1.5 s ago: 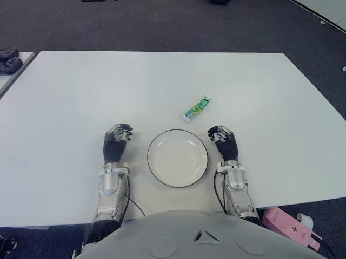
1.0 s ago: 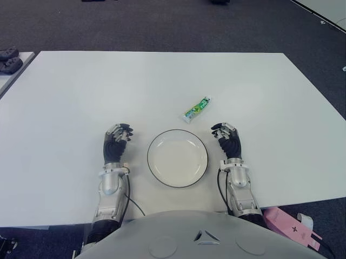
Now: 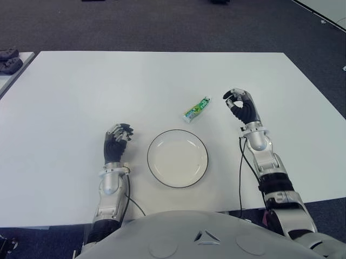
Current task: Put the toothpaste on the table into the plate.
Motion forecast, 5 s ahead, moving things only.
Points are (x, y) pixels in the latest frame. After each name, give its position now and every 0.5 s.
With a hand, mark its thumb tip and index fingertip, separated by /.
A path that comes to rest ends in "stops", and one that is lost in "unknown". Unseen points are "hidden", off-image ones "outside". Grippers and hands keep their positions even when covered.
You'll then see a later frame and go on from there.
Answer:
left robot hand: (129, 139)/(132, 134) (129, 139)/(132, 134) (129, 139)/(132, 133) (129, 139)/(132, 133) (129, 140)/(132, 134) (130, 141)/(132, 135) (129, 143)/(132, 137) (129, 144)/(131, 139) (128, 145)/(130, 141) (126, 147)/(128, 143) (125, 149)/(128, 145)
right robot hand: (227, 101)/(223, 98) (221, 100)/(216, 94) (214, 99)/(209, 89) (208, 96)/(202, 80) (204, 98)/(198, 85) (200, 101)/(194, 90) (196, 107)/(191, 96) (193, 113)/(188, 101) (191, 116)/(187, 104) (194, 118)/(190, 106) (196, 119)/(192, 107)

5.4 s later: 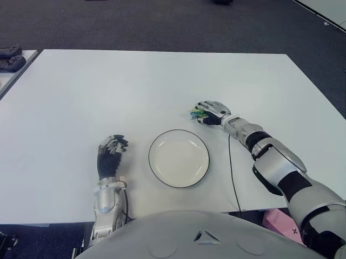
green toothpaste tube: (205, 113) (207, 115) (209, 115) (210, 114) (217, 113) (218, 112) (220, 112) stops
right robot hand: (198, 120)/(195, 107) (201, 122)/(199, 109) (203, 120)/(200, 108) (204, 119)/(203, 107) (208, 115)/(205, 110) (212, 113)/(208, 111) (213, 111)/(209, 108) (214, 109)/(210, 106) (214, 105)/(210, 103) (214, 101)/(210, 98) (213, 97)/(209, 94)

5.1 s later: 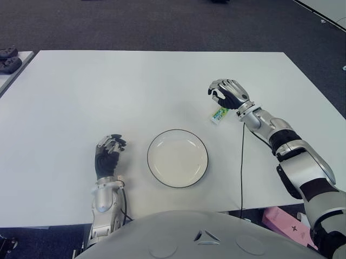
left robot hand: (123, 149)/(125, 145) (124, 149)/(126, 145) (124, 150)/(126, 146) (123, 151)/(125, 147) (123, 151)/(125, 147) (123, 152)/(125, 148) (122, 154)/(124, 150) (121, 156)/(123, 152) stops
right robot hand: (213, 97)/(209, 93) (219, 106)/(213, 96) (224, 112)/(216, 98) (224, 113)/(216, 101) (227, 117)/(217, 105) (228, 121)/(218, 110) (228, 122)/(217, 111) (226, 121)/(217, 111) (224, 120)/(216, 110) (220, 119)/(213, 111) (218, 118)/(212, 110)

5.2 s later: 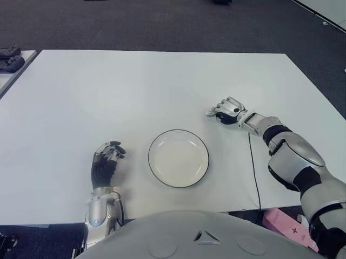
green toothpaste tube: (223, 112) (222, 113) (219, 107) (216, 96) (213, 87) (204, 90) (192, 105) (185, 122) (179, 138) (174, 159) (174, 161)
left robot hand: (123, 157)/(125, 153) (122, 156)/(124, 152) (121, 156)/(124, 151) (122, 154)/(124, 150) (123, 152)/(125, 148) (124, 151)/(126, 146) stops
right robot hand: (217, 117)/(212, 110) (217, 117)/(212, 110) (213, 111)/(208, 103) (209, 100)/(204, 90) (205, 90)/(200, 81) (196, 92)/(190, 83) (185, 109)/(177, 99) (180, 127)/(171, 118) (178, 143)/(168, 134) (172, 162)/(162, 156) (172, 165)/(162, 160)

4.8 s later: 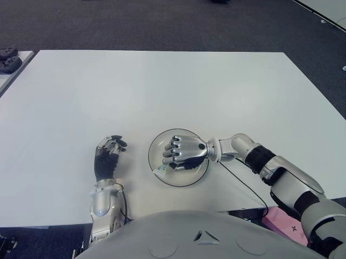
right robot hand: (173, 167)/(163, 161) (171, 162)/(161, 158) (173, 170)/(155, 156) (175, 176)/(152, 153) (179, 174)/(154, 147) (182, 165)/(159, 133) (186, 148)/(172, 109) (194, 137)/(183, 108) (204, 128)/(195, 112) (212, 121)/(204, 116) (213, 124)/(205, 120)

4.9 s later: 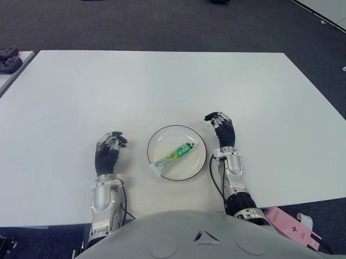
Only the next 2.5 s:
right robot hand: (213, 124)/(205, 120) (212, 125)/(204, 121) (213, 125)/(205, 121) (215, 126)/(208, 123) (217, 128)/(210, 125) (218, 128)/(211, 126)

